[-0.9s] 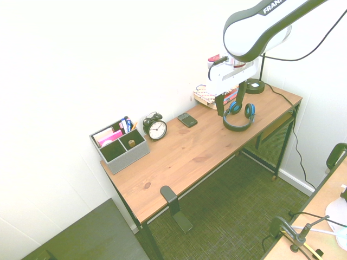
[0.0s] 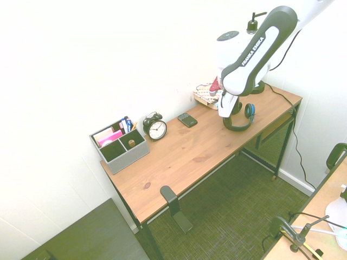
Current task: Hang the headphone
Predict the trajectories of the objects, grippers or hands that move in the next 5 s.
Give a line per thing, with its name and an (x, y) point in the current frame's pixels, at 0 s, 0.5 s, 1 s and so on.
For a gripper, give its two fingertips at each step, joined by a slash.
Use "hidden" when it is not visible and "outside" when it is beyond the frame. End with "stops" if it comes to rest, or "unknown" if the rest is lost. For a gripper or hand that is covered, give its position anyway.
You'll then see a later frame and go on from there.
black and blue headphones: (239, 116) (239, 116) (239, 116) (239, 116) (240, 112) (241, 105) (235, 113) (220, 163) (211, 205) (203, 220) (194, 227)
robot gripper: (229, 128)/(236, 113) (230, 131)/(237, 117) (230, 133)/(237, 121) (231, 132)/(235, 125) (230, 125)/(233, 122) (227, 114)/(230, 112) (215, 125)/(219, 122) (196, 173)/(200, 170) (186, 210)/(190, 207) (179, 223)/(183, 220) (173, 228)/(176, 225)

